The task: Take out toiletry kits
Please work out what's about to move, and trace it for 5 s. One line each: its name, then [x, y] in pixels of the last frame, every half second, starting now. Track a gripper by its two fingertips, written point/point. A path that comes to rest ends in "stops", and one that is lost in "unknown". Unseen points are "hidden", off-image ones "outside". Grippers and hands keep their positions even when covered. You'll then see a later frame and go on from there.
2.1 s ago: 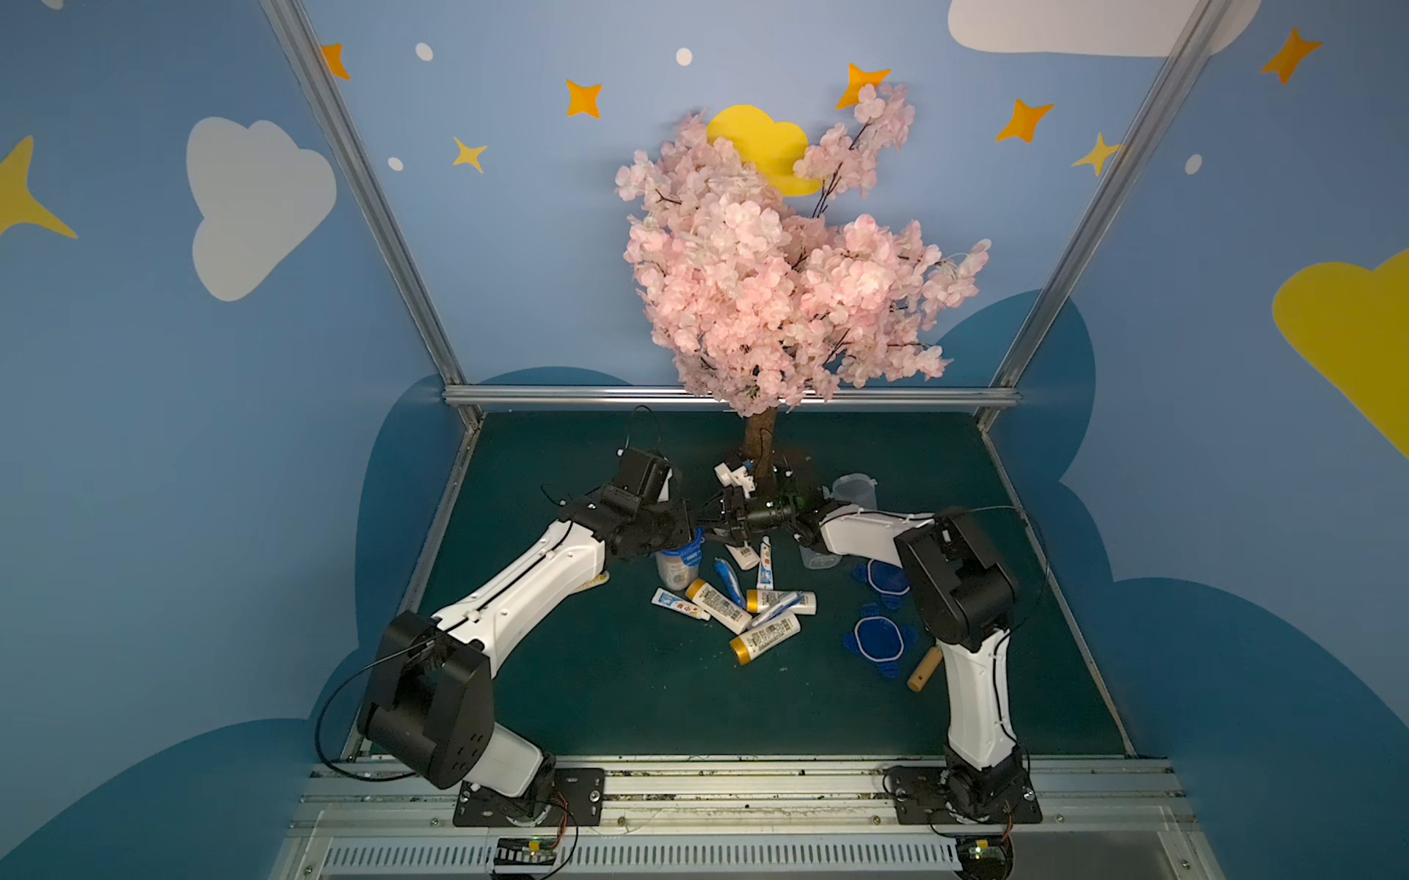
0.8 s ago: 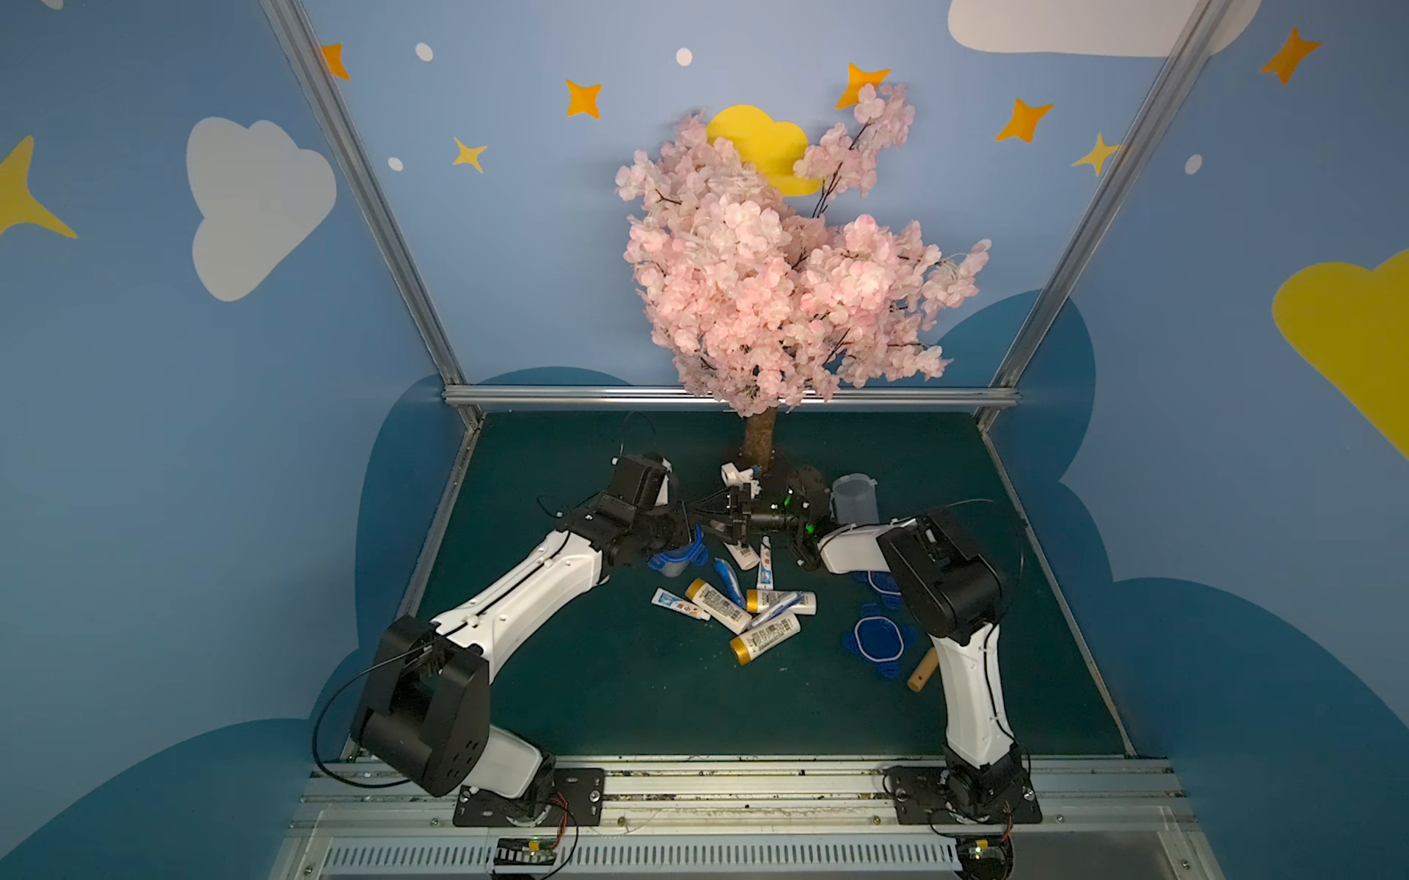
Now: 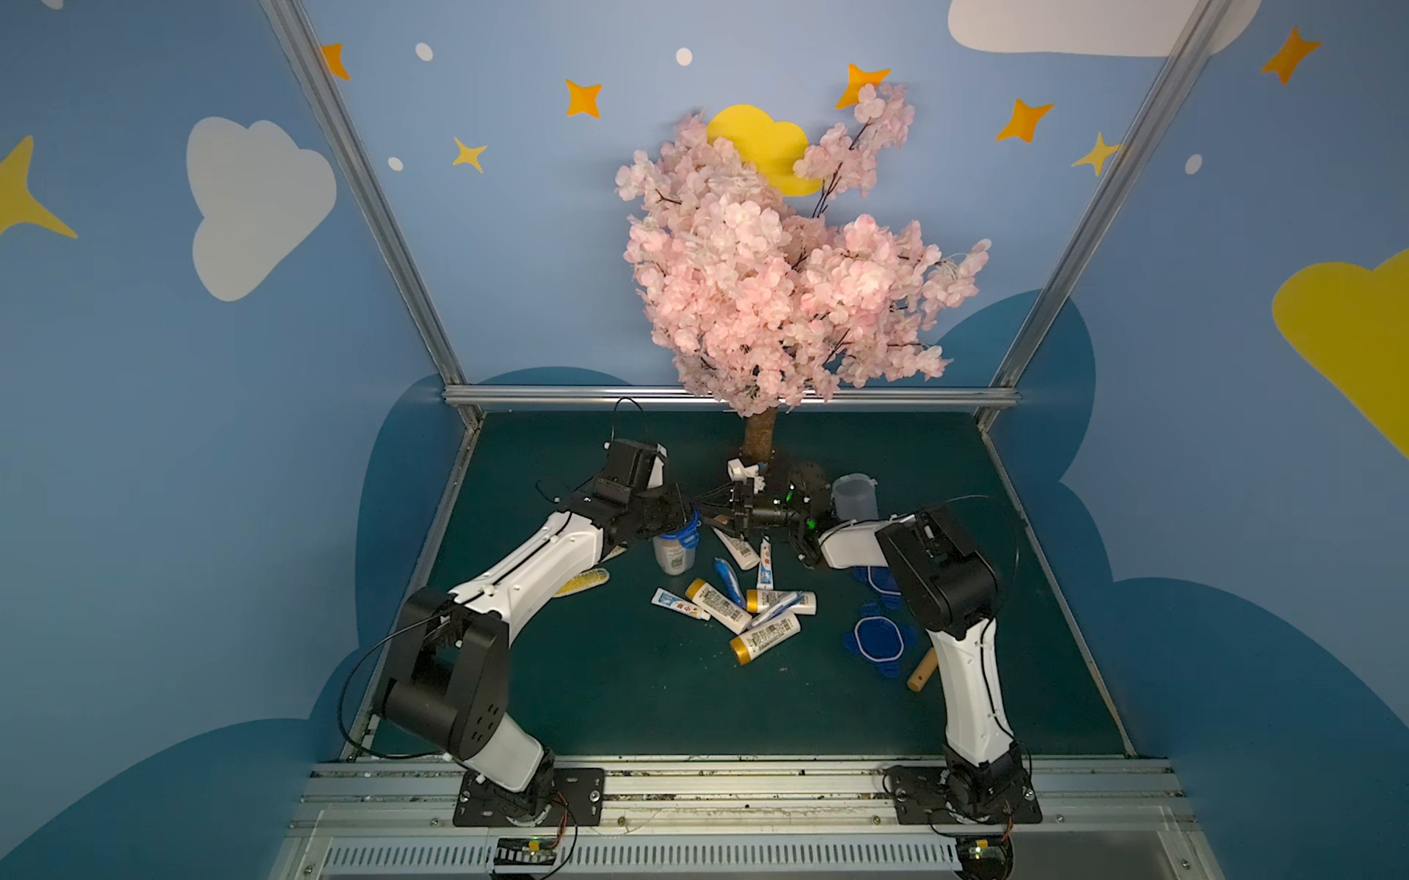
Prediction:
left gripper: [680, 528]/[689, 508] [685, 526]/[694, 508] [683, 528]/[689, 508] [684, 528]/[690, 508] [675, 526]/[682, 508] [628, 533]/[635, 515] [622, 531]/[628, 513] [624, 529]/[630, 511] [628, 532]/[636, 514] [636, 533]/[646, 514] [647, 529]/[656, 507]
right gripper: [704, 521]/[702, 508] [702, 513]/[702, 497] [711, 484]/[709, 469] [716, 473]/[713, 458] [717, 521]/[713, 507] [721, 551]/[712, 535] [697, 564]/[685, 543] [712, 550]/[700, 529] [731, 533]/[720, 514] [729, 524]/[718, 507] [712, 520]/[703, 504]

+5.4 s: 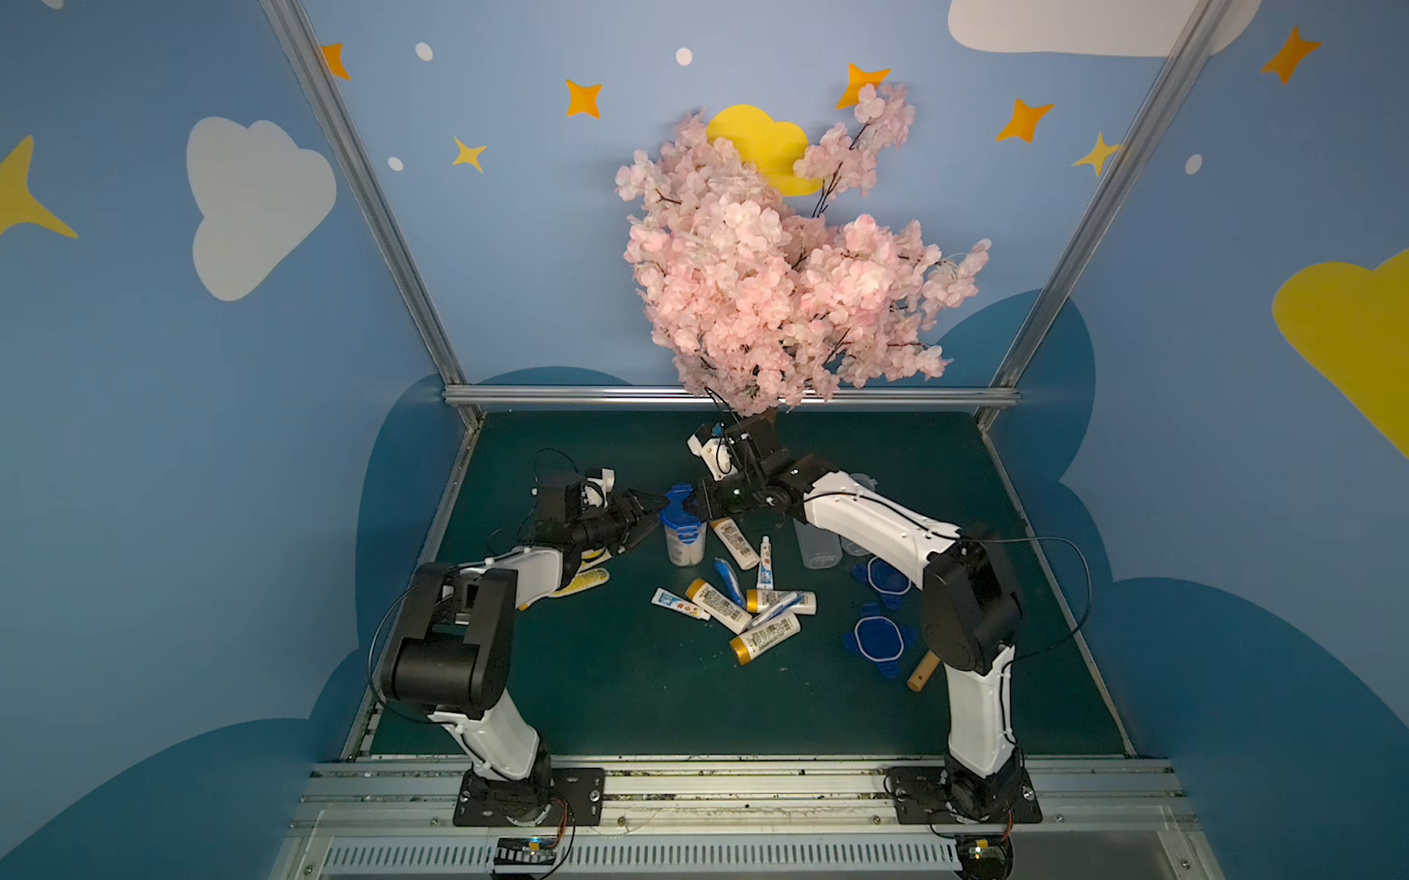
clear plastic container: [685, 532] [685, 532] [685, 532] [682, 536] [678, 542] [674, 549] stops
blue container lid: [685, 508] [685, 508] [685, 508] [682, 511] [678, 516] [675, 523] stops
white bottle with orange cap: [685, 541] [685, 541] [685, 541] [682, 545] [678, 551] stops
left gripper: [656, 526]/[665, 502] [654, 528]/[663, 505] [652, 530]/[661, 508] [648, 535]/[659, 514] [646, 540]/[657, 520] [642, 547]/[653, 527] [635, 556]/[647, 537] [627, 565]/[641, 548] [623, 569]/[634, 554] [617, 562]/[630, 546] [636, 539]/[646, 524]
right gripper: [698, 517]/[689, 502] [695, 515]/[687, 499] [691, 513]/[685, 497] [689, 512]/[681, 497] [686, 511]/[678, 497] [684, 515]/[675, 501] [680, 527]/[671, 512] [674, 541]/[665, 526] [669, 544]/[659, 529] [671, 545]/[661, 530] [691, 538]/[685, 524]

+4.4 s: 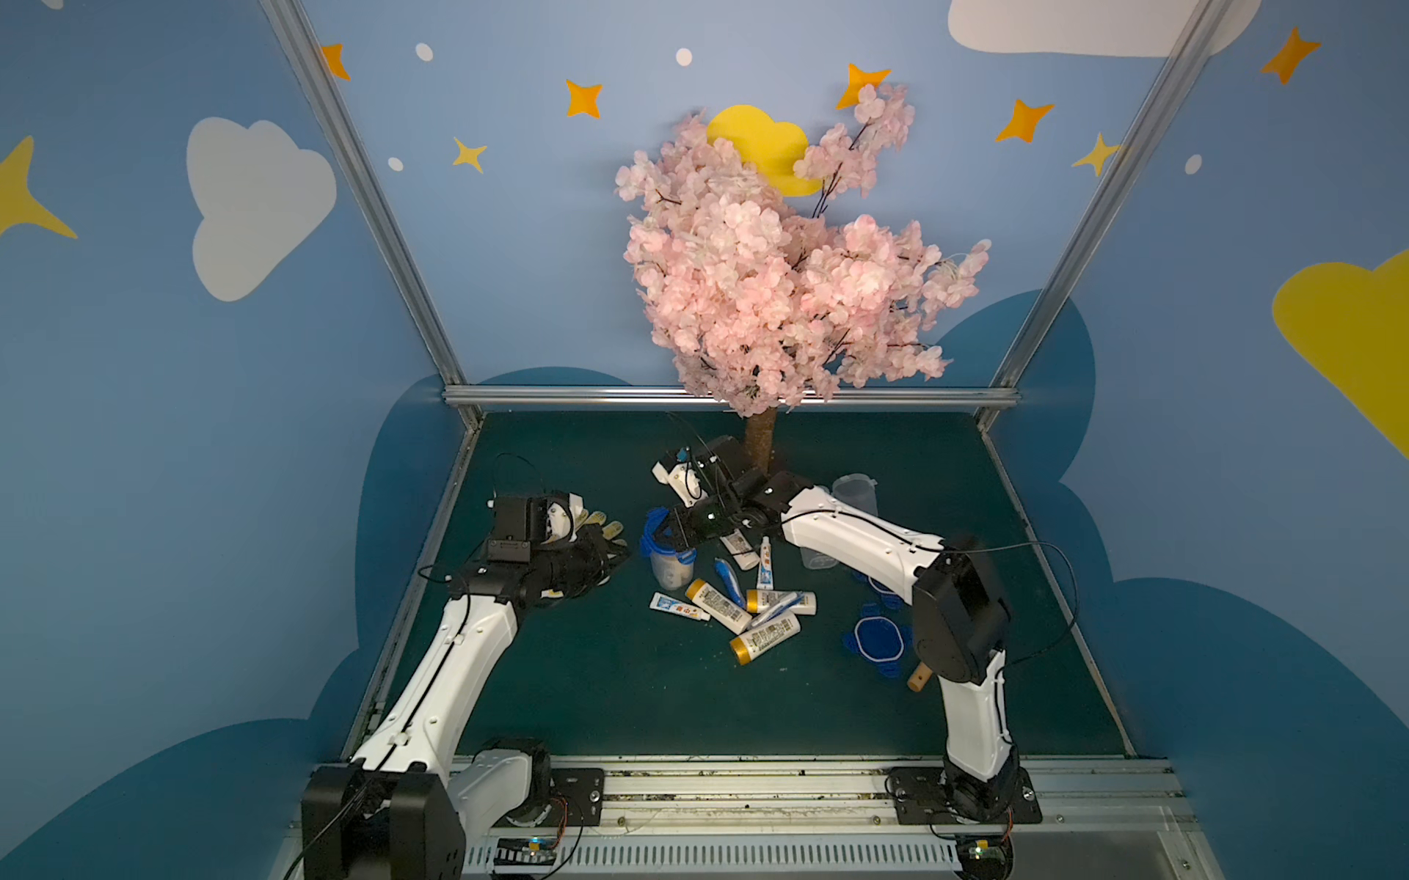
blue container lid: [669, 530] [669, 530] [669, 530] [669, 530] [671, 530] [662, 542] [737, 599] [815, 653] [828, 664] stops
left gripper: [614, 568]/[627, 552] [630, 539]/[641, 524] [661, 541]/[669, 526] [664, 540]/[674, 524] [665, 539]/[676, 524] [661, 527]/[659, 504] [638, 521]/[627, 494] [639, 523]/[628, 497] [645, 530]/[638, 507] [650, 537]/[649, 520] [654, 541]/[658, 529]
right gripper: [667, 546]/[656, 530] [687, 541]/[680, 528] [709, 524]/[704, 510] [701, 519]/[697, 507] [697, 516]/[692, 505] [684, 521]/[679, 510] [763, 597]/[756, 586] [798, 656]/[807, 645] [792, 650]/[797, 636] [782, 631]/[777, 615] [775, 616]/[762, 598]

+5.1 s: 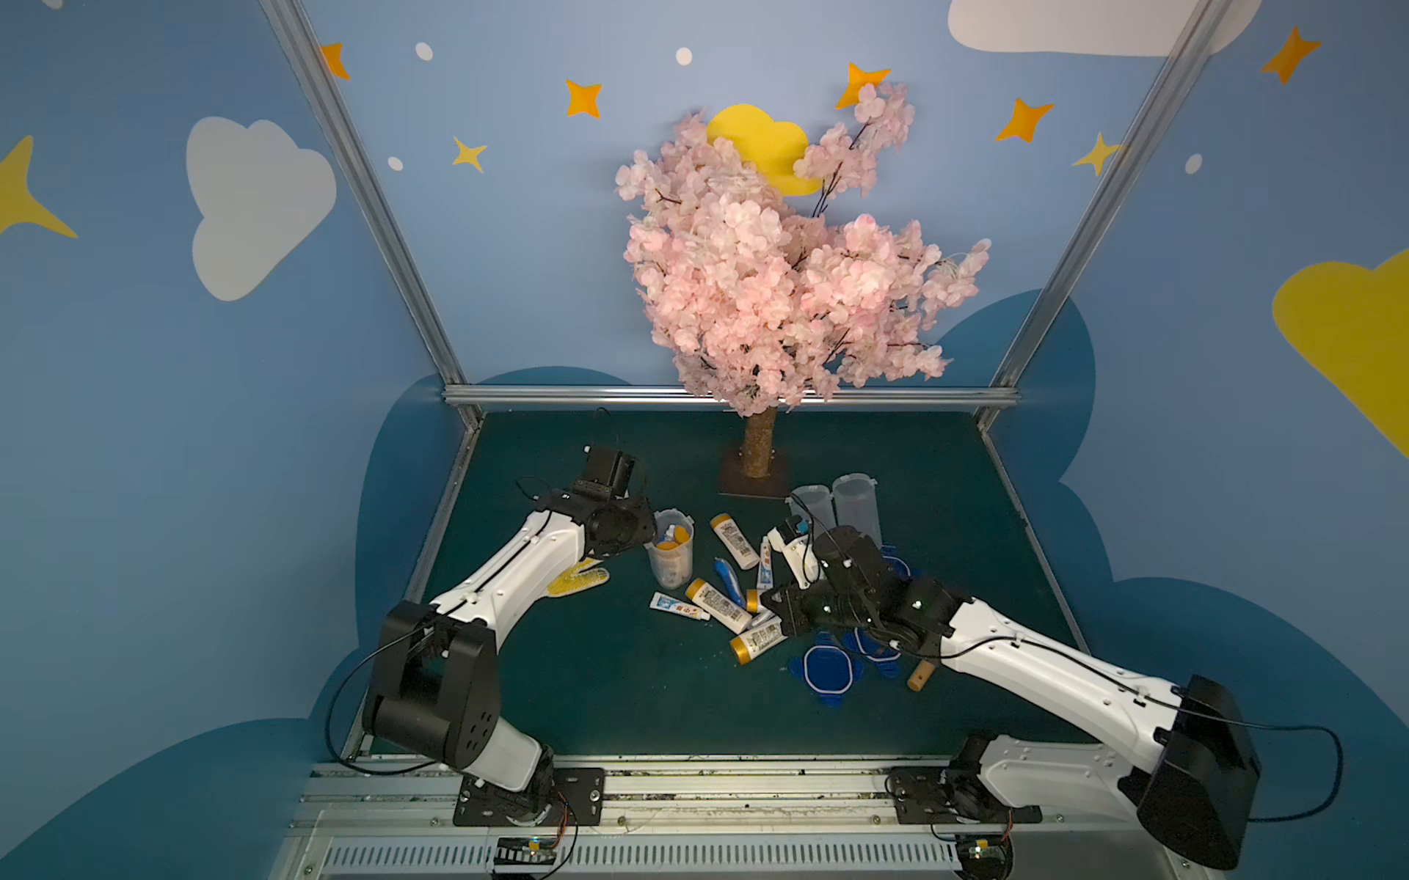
clear plastic container: [672, 548] [685, 533] [702, 527] [714, 539] [717, 543] [742, 596] [764, 634] [763, 631] [813, 585] [878, 530] [925, 488]
white bottle with orange cap: [672, 559] [688, 541] [707, 533] [716, 545] hidden [729, 603] [720, 627] [642, 607] [623, 601] stops
white bottle with orange cap: [678, 550] [692, 533] [709, 525] [720, 536] hidden [733, 596] [726, 621] [694, 608] stops
small toothpaste tube: [669, 543] hidden hidden hidden hidden hidden hidden [649, 572] stops
left gripper: [654, 539]/[658, 528] [654, 533]/[660, 522] [664, 535]/[671, 524] [678, 551]/[685, 540] [675, 560]/[682, 547] [647, 550]/[654, 532] [634, 553]/[640, 535] [632, 556]/[638, 540] [638, 555]/[640, 536] [646, 554]/[643, 531] [652, 552]/[645, 525]
right gripper: [775, 616]/[762, 598] [760, 628]/[745, 611] [745, 627]/[731, 609] [724, 589]/[727, 556] [708, 576]/[721, 535] [729, 616]/[753, 590] [748, 655]/[774, 623] [745, 652]/[774, 618] [798, 602]/[817, 569] [865, 544]/[872, 511] [914, 496]/[911, 464]

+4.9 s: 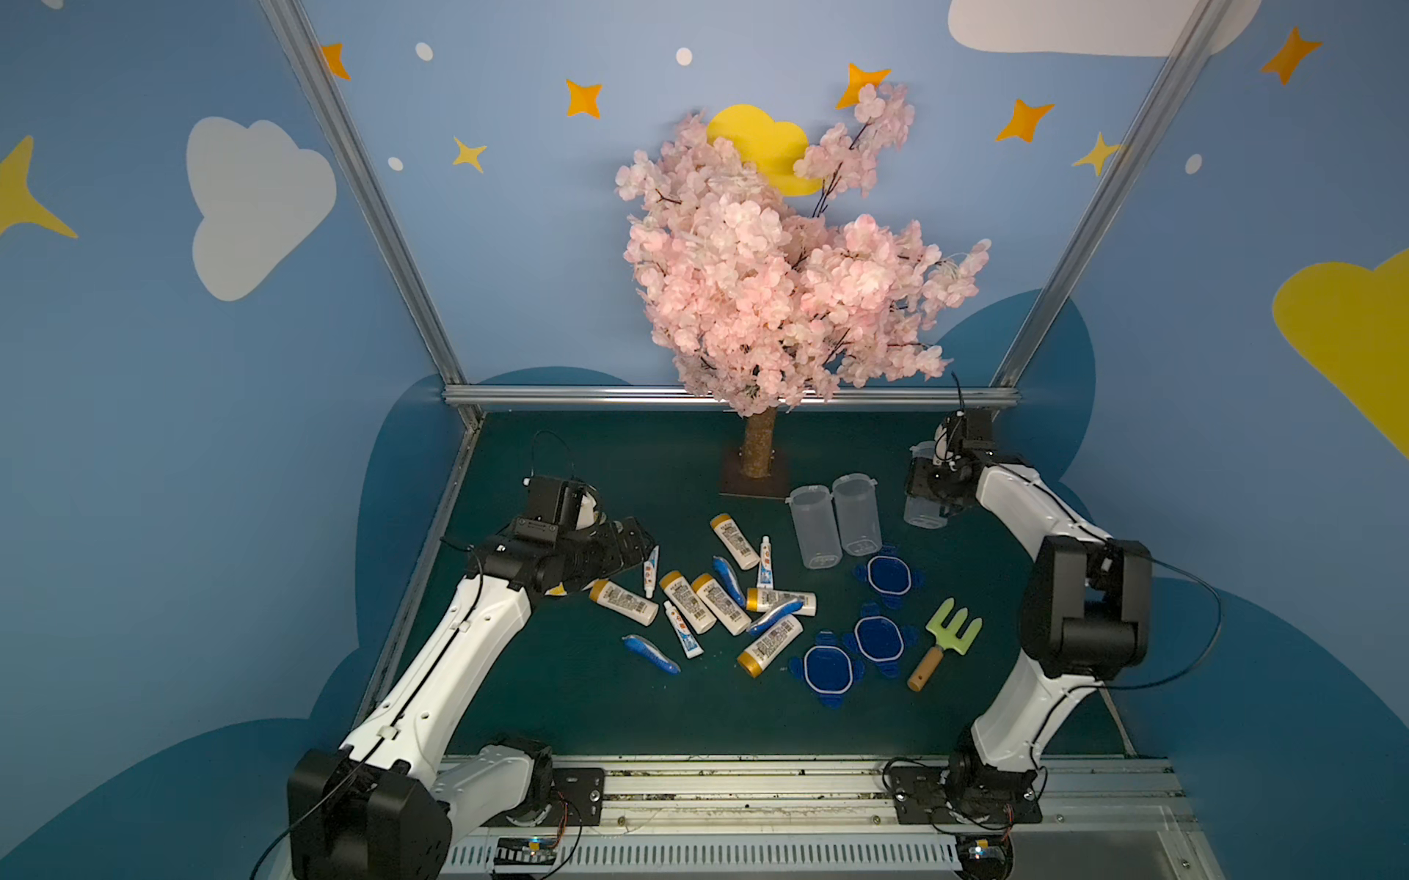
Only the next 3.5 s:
clear plastic container: [929, 486] [909, 493] stops
left gripper: [652, 552]/[645, 526] [652, 552]/[645, 524] [651, 551]/[644, 523] [642, 549]/[634, 521] [617, 555]/[614, 527] [592, 561]/[593, 534] [576, 568]/[579, 541] [590, 576]/[588, 548]
right gripper: [918, 497]/[916, 464] [900, 491]/[896, 463] [893, 496]/[889, 467] [899, 506]/[895, 475] [904, 527]/[901, 498] [908, 548]/[907, 521] [909, 566]/[910, 539] [900, 568]/[905, 541]

